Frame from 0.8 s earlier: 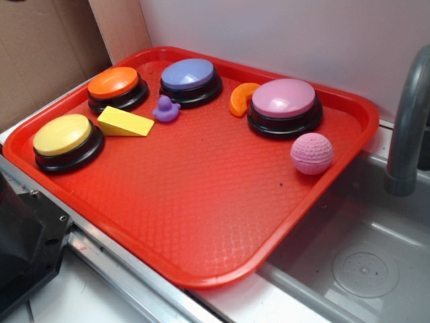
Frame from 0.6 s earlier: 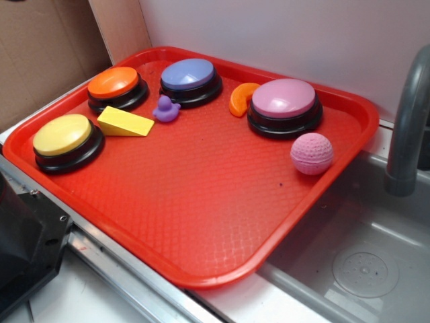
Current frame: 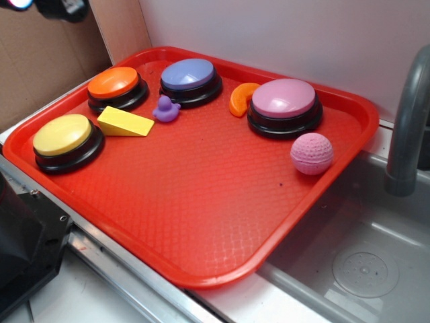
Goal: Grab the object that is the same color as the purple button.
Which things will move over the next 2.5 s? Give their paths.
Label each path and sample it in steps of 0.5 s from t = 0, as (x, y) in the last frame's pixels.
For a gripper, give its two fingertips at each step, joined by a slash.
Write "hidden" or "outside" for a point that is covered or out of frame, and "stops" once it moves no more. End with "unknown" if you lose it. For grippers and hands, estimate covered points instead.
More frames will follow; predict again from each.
robot's right gripper: (31, 10)/(73, 17) (99, 45)/(147, 46) (133, 84)/(181, 82) (141, 103)/(186, 102) (149, 109)/(187, 108) (156, 110)/(182, 108)

